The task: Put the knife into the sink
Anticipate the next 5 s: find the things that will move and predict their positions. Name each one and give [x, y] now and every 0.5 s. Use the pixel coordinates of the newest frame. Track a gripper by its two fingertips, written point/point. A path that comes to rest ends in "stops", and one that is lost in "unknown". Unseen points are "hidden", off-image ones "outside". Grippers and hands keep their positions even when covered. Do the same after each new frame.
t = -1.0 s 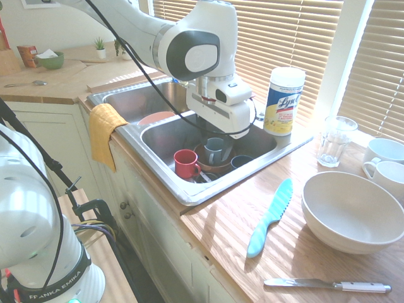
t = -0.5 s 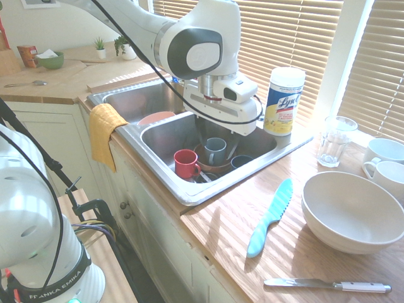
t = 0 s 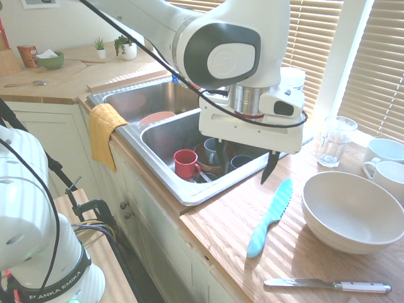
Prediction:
light blue plastic knife: [270, 217] [270, 217] [270, 217] [270, 217] [270, 216] [266, 215] [260, 218] [268, 211] [274, 171] [254, 127] [220, 132]
gripper: [262, 180]/[227, 171] [278, 212]/[243, 198] [276, 222]/[242, 208] [277, 229]/[244, 214] [277, 229]/[244, 214] [271, 225]/[248, 215] [268, 224]/[256, 219] [268, 224]/[264, 221] [278, 177]/[273, 175] [253, 128]/[250, 127] [220, 133]/[218, 131]

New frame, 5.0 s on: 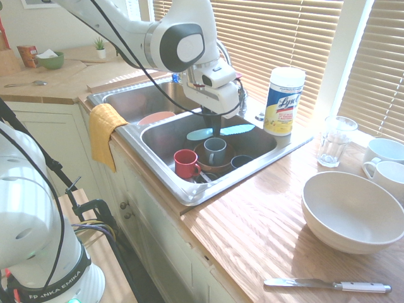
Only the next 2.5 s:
light blue plastic knife: [220, 132] [214, 149] [218, 160] [222, 164] hidden hidden
gripper: [220, 133]/[218, 131] [210, 150]/[208, 149] [217, 164]/[215, 162] [214, 174]/[212, 173] [212, 183]/[210, 181] [217, 174]/[215, 173]

